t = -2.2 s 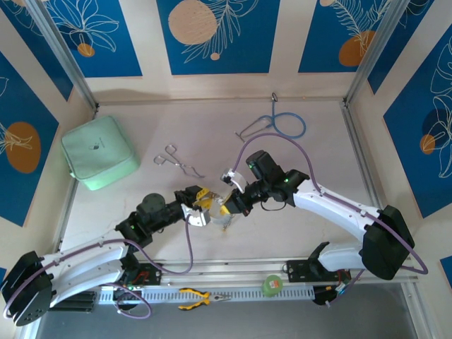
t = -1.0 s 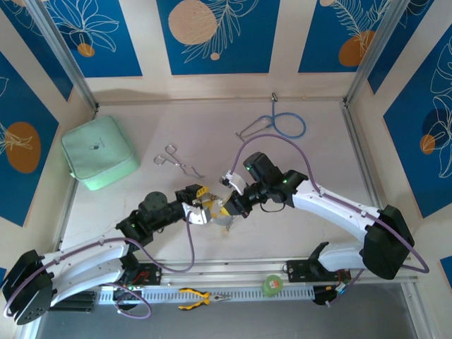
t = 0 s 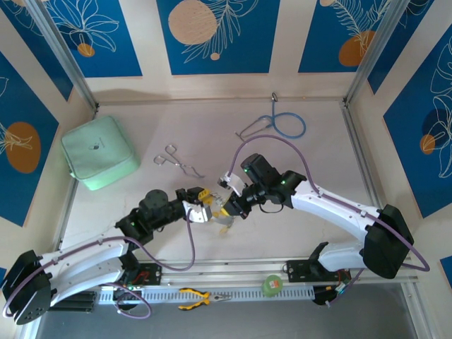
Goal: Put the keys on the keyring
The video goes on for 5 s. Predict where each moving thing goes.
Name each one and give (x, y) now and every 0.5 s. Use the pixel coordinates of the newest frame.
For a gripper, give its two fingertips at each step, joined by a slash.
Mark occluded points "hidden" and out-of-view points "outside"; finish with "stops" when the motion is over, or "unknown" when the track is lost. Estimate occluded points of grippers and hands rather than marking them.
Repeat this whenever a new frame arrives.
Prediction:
key with yellow tag: (221, 212) (223, 212) (225, 212) (225, 210) (224, 210) (228, 213) (232, 214) stops
robot's left gripper: (210, 191)/(211, 196) (211, 194)/(212, 199) (213, 197)/(213, 197) (212, 194)/(212, 195) (212, 195)/(212, 196) (216, 204)/(216, 205) (218, 206)/(218, 207) (216, 203)/(217, 209) (215, 203)/(216, 208) (215, 205)/(216, 206) (216, 203)/(216, 204)
robot's right gripper: (224, 209)/(224, 209) (226, 210)/(226, 209) (229, 207)/(229, 206) (229, 204)/(229, 203) (226, 208)/(229, 196) (230, 202)/(231, 194) (225, 205)/(224, 200) (224, 207)/(224, 206) (219, 206)/(219, 206) (229, 206)/(230, 194) (227, 207)/(228, 200)

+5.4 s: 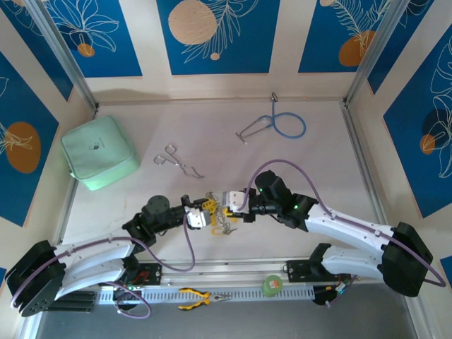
metal keyring holder with tagged keys: (218, 214) (218, 215) (218, 216) (218, 216) (219, 217) (219, 216) (216, 214) (213, 212) (211, 210) stops
robot's left gripper: (216, 203)/(216, 204) (216, 206)/(216, 206) (217, 207)/(217, 208) (217, 208)/(217, 208) (217, 208)/(217, 209) (217, 207)/(217, 208) (212, 203)/(213, 204) (204, 194)/(205, 195) (201, 193)/(201, 193) (203, 195)/(204, 195) (204, 196)/(204, 196)
robot's right gripper: (224, 209)/(224, 202) (224, 206)/(224, 199) (222, 208)/(222, 203) (221, 207)/(221, 207) (220, 208)/(220, 208) (220, 209)/(220, 206) (238, 183)/(247, 177) (241, 200)/(249, 199) (231, 207)/(240, 210) (230, 211)/(237, 215) (234, 212)/(234, 212)

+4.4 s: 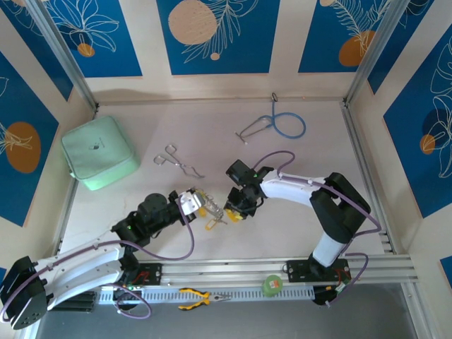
key with yellow tag: (232, 214) (232, 213) (232, 213) (232, 213) (232, 213) (235, 214) (240, 218) (241, 218) (240, 218) (240, 218) (237, 213)
robot's right gripper: (230, 211)/(237, 215) (232, 212)/(235, 214) (238, 209)/(238, 209) (241, 210)/(245, 211) (231, 210)/(236, 212) (232, 210)/(232, 210) (245, 212)/(245, 212) (245, 212)/(247, 212) (243, 211)/(247, 212) (242, 210)/(245, 210) (243, 210)/(243, 210)

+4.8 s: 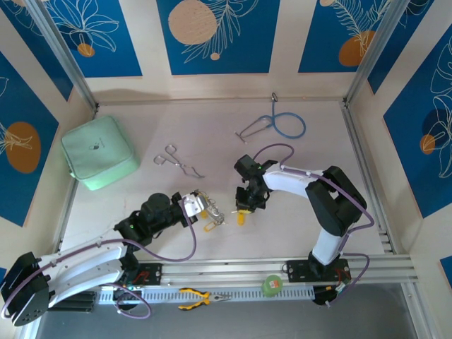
key with yellow tag: (240, 218) (233, 206) (229, 204) (238, 197) (237, 200) (236, 201) (236, 201) (236, 201) (236, 201) (231, 190) (226, 201)
robot's right gripper: (243, 210)/(244, 211) (239, 202)/(239, 202) (228, 200)/(228, 200) (239, 190)/(239, 190) (240, 194)/(241, 194) (241, 194)/(243, 194) (239, 195)/(243, 194) (239, 195)/(242, 195) (241, 195)/(241, 195) (236, 185)/(236, 185) (226, 198)/(226, 198)

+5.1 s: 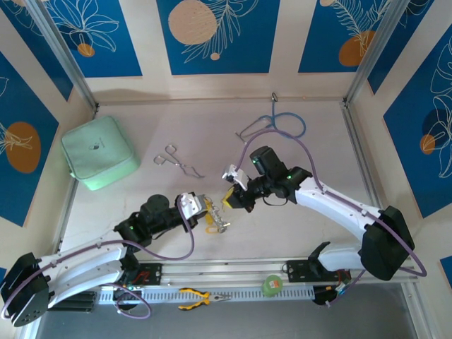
key with yellow tag: (225, 203) (222, 204) (219, 205) (217, 206) (216, 205) (215, 203) (214, 201) (214, 199) (216, 195) (220, 196) (224, 200)
robot's right gripper: (224, 202)/(225, 201) (218, 207)/(218, 207) (216, 204)/(216, 204) (216, 203)/(216, 203) (215, 202)/(215, 202) (215, 200)/(215, 200) (213, 198)/(214, 198) (214, 197)/(214, 197) (215, 197)/(215, 197) (218, 192)/(218, 192) (226, 193)/(226, 193)

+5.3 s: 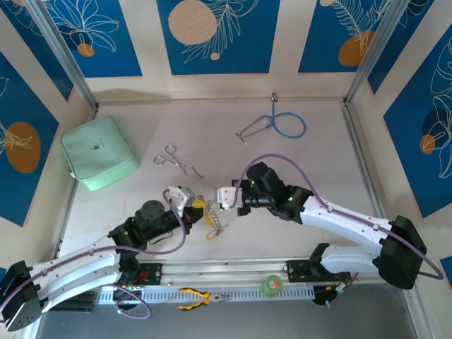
robot's right gripper: (220, 197)/(220, 196) (214, 203)/(214, 203) (213, 201)/(213, 201) (217, 200)/(217, 200) (215, 199)/(215, 199) (214, 200)/(214, 200) (212, 201)/(212, 201) (215, 212)/(215, 212) (220, 212)/(220, 212) (217, 207)/(217, 207) (213, 204)/(213, 203)

